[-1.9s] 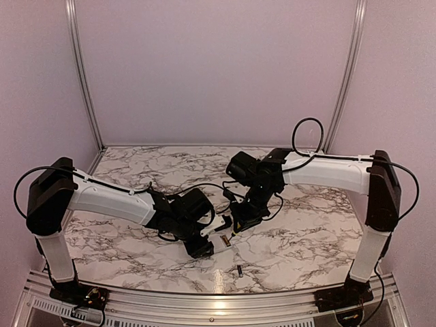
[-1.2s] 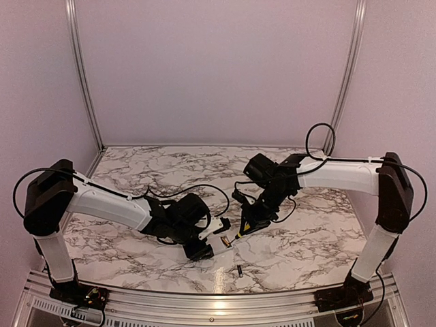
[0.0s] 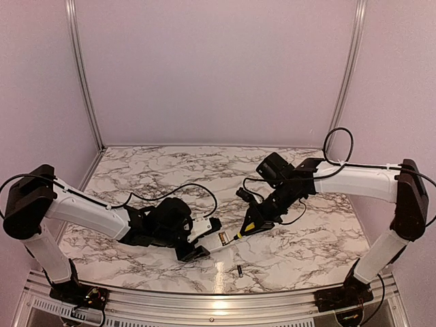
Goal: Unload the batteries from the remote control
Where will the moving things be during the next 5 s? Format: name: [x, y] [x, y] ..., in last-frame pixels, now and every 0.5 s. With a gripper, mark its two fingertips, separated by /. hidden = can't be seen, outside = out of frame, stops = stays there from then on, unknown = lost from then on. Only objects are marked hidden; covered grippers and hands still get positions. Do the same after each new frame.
white remote control: [210, 243] [209, 240] [209, 239] [208, 238] [209, 238] [212, 239] [214, 241] [217, 244] [215, 242] [199, 228] [165, 213]
gold and black battery: [223, 238] [223, 235] [222, 234] [222, 233] [221, 232] [216, 232] hidden hidden [207, 228] stops
yellow-handled screwdriver: [245, 230] [246, 227] [248, 228] [248, 228] [249, 227] [250, 225] [251, 225] [249, 214] [250, 196] [259, 183] [268, 178]
robot's left gripper: [203, 238]/[209, 253] [204, 236]/[209, 251] [202, 234]/[208, 249] [203, 235]/[209, 250] [203, 235]/[210, 250] [205, 238]/[211, 252] [208, 241]/[214, 254] [211, 241]/[218, 253] [208, 245]/[214, 257] [191, 228]/[201, 239] [152, 212]/[166, 217]
robot's right gripper: [242, 234]/[244, 234] [242, 231]/[245, 231] [244, 231]/[246, 232] [244, 230]/[246, 231] [244, 230]/[247, 230] [244, 226]/[246, 227] [246, 227]/[248, 228] [248, 225]/[251, 225] [245, 198]/[248, 198] [256, 183]/[258, 183] [267, 178]/[270, 178]

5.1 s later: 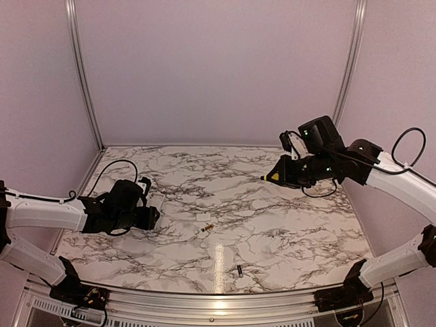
white remote control: [154, 208] [142, 221] stops
yellow-handled screwdriver: [271, 177] [276, 178] [268, 177] [264, 178] hidden hidden hidden hidden [264, 217] stops
robot's left gripper: [144, 212]/[158, 215] [134, 222]/[148, 224] [133, 223]/[148, 225] [129, 222]/[153, 224] [127, 211]/[153, 212] [116, 206]/[143, 205] [115, 207]/[141, 206] [115, 207]/[141, 206] [114, 205]/[141, 204] [112, 176]/[140, 177] [97, 150]/[126, 151]
robot's right gripper: [268, 177]/[272, 178] [271, 178]/[275, 178] [263, 179]/[266, 179] [258, 178]/[262, 178] [254, 179]/[257, 179] [257, 192]/[261, 192] [257, 199]/[261, 199] [259, 209]/[263, 209] [254, 200]/[265, 199] [249, 154]/[275, 153] [279, 121]/[307, 123]

